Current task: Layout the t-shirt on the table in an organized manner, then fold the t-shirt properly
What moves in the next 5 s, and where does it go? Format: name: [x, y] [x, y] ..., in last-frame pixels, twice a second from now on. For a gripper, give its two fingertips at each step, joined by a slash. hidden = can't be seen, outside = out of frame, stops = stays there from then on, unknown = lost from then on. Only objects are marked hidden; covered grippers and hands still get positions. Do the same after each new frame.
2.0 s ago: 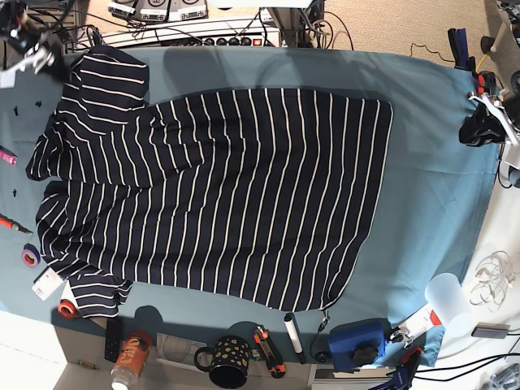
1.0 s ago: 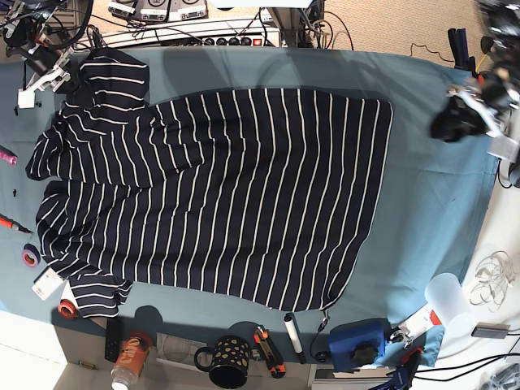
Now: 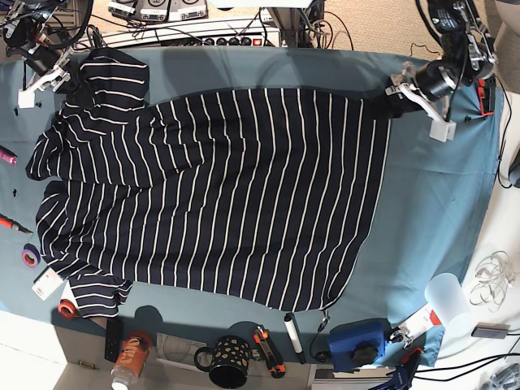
navy white-striped t-shirt: [210, 190] [210, 190] [209, 186] [210, 174] [214, 167] [216, 175] [207, 198] [202, 210] [200, 214] [199, 218] [198, 218]
robot's left gripper: [390, 118]/[379, 119] [360, 118]/[353, 118] [359, 111]/[359, 112] [377, 93]/[377, 93] [411, 89]/[410, 89] [420, 102]/[419, 102] [398, 158]/[397, 158] [384, 201]/[383, 201] [380, 240]/[379, 240] [377, 243]/[376, 243] [393, 250]/[375, 249]
robot's right gripper: [101, 94]/[96, 90] [118, 96]/[113, 92] [92, 84]/[91, 84] [73, 81]/[73, 80] [43, 74]/[42, 74] [24, 98]/[24, 97] [41, 131]/[40, 131] [34, 191]/[33, 190] [36, 204]/[36, 204] [44, 207]/[43, 206] [33, 216]/[21, 212]

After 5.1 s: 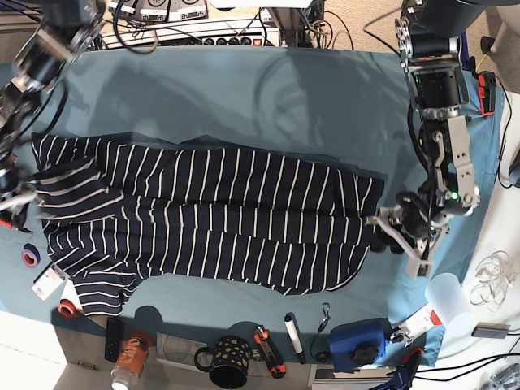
robot's left gripper: [395, 254]/[377, 253] [408, 259]/[390, 257] [441, 203]/[425, 202] [437, 203]/[422, 202] [438, 207]/[423, 205] [438, 207]/[422, 205] [389, 195]/[372, 191] [391, 196]/[374, 195] [364, 193]/[350, 194] [360, 201]/[359, 201] [370, 187]/[369, 187]
robot's right gripper: [27, 220]/[16, 215] [20, 222]/[11, 217] [7, 155]/outside [42, 145]/[34, 134] [64, 158]/[56, 148] [75, 157]/[74, 156] [65, 151]/[64, 150] [66, 150]/[65, 149] [66, 150]/[65, 149] [65, 149]/[64, 148] [36, 150]/[35, 148]

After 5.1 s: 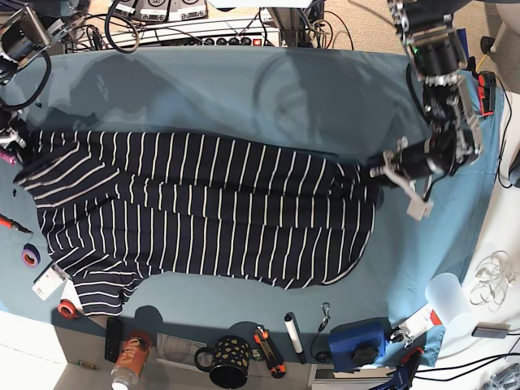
navy white-striped t-shirt: [193, 211] [205, 187] [203, 178] [202, 170] [201, 165] [201, 165] [201, 165] [201, 165] [201, 165] [198, 162] [195, 160]
robot's left gripper: [369, 182]/[368, 182] [395, 136]/[393, 136] [395, 112]/[394, 112] [395, 98]/[394, 98] [437, 124]/[421, 121] [416, 189]/[399, 182] [358, 249]/[344, 239] [340, 232]/[327, 222] [318, 220]/[317, 219] [296, 157]/[295, 156] [313, 169]/[308, 163]
robot's right gripper: [35, 147]/[34, 146] [39, 131]/[38, 130] [35, 92]/[34, 91] [35, 98]/[34, 97] [10, 126]/[6, 121] outside [16, 156]/[11, 152] [52, 179]/[47, 175] stops

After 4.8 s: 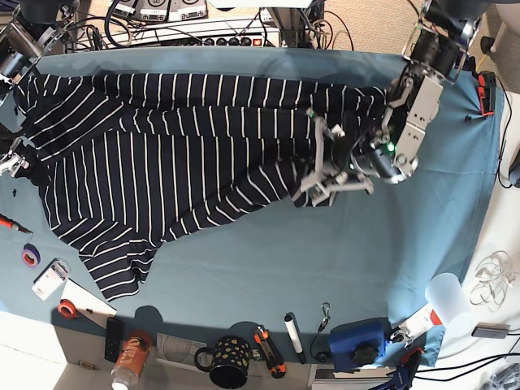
navy white-striped t-shirt: [195, 160] [195, 160] [195, 160] [195, 160] [195, 160] [195, 160] [195, 160] [196, 161] [199, 168] [199, 179] [198, 182]
robot's left gripper: [311, 164]/[308, 161] [309, 201]/[299, 191] [349, 214]/[334, 207] [340, 194]/[325, 187] [333, 200]/[318, 192] [345, 222]/[322, 209] [340, 201]/[318, 191] [324, 192]/[318, 189] [338, 262]/[337, 262] [362, 279]/[361, 279] [365, 283]/[364, 283]
robot's right gripper: [53, 177]/[47, 173] [53, 176]/[47, 173] [53, 173]/[47, 169] [52, 174]/[47, 170] [52, 174]/[47, 170] [52, 174]/[47, 170] [52, 174]/[47, 170] [52, 174]/[47, 170] [52, 174]/[46, 170] [29, 193]/[21, 188] [44, 212]/[32, 209]

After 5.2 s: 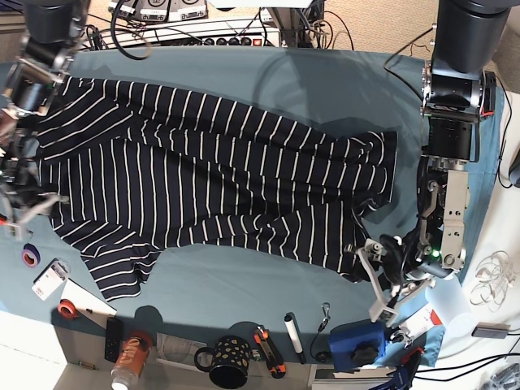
robot's left gripper: [376, 288]/[356, 279] [380, 308]/[358, 297] [391, 303]/[369, 293] [376, 251]/[357, 244] [369, 248]/[369, 248] [377, 253]/[365, 249] [372, 247]/[367, 245] [384, 268]/[383, 268] [388, 298]/[387, 298] [389, 297]/[388, 296] [382, 293]/[381, 293]
robot's right gripper: [60, 208]/[48, 206] [69, 206]/[58, 203] [70, 204]/[58, 202] [71, 200]/[59, 198] [72, 198]/[60, 196] [96, 183]/[85, 182] [96, 182]/[86, 181] [103, 183]/[93, 182] [106, 176]/[96, 175] [33, 207]/[23, 203] [56, 190]/[45, 187]

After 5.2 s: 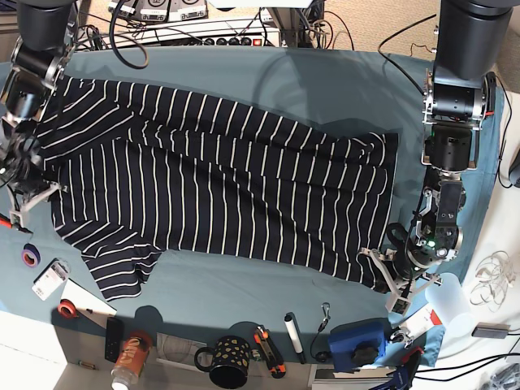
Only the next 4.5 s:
navy white-striped t-shirt: [204, 188] [208, 185] [212, 182] [214, 180] [212, 179] [211, 179] [210, 179] [210, 179] [211, 179] [211, 196]
robot's right gripper: [65, 186]/[58, 184] [75, 149]/[74, 149] [62, 137]/[61, 137] [79, 120]/[78, 120] [85, 98]/[72, 103] [28, 169]/[14, 168] [60, 210]/[48, 205] [86, 210]/[74, 204] [103, 210]/[102, 209] [74, 269]/[73, 269]

